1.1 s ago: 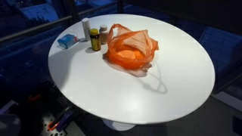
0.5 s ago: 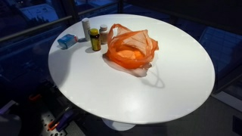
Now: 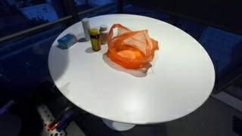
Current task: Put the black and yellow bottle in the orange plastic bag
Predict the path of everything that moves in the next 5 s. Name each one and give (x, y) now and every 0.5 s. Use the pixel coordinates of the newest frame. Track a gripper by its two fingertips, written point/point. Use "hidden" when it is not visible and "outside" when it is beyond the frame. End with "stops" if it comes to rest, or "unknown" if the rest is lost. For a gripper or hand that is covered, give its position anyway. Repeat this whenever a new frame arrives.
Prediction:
black and yellow bottle: (95, 40) (95, 40) (95, 40) (95, 40) (95, 40) (95, 40) (97, 36) (105, 26) (117, 17) (131, 25) (141, 37)
black robot gripper: outside outside (73, 20)/(90, 23) (76, 25)/(93, 29) (83, 26)/(98, 30) (89, 29)/(99, 32) (93, 26)/(101, 29) (101, 14)/(110, 17) (113, 3)/(124, 6) (127, 13)/(138, 16) (139, 26)/(149, 30)

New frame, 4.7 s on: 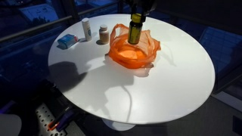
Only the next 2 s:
black and yellow bottle: (135, 29) (143, 40) (146, 45) (143, 51) (143, 51)
black robot gripper: (132, 18)/(143, 21) (141, 30)/(151, 33) (144, 36)/(152, 40) (141, 42)/(149, 45) (141, 42)/(149, 45)

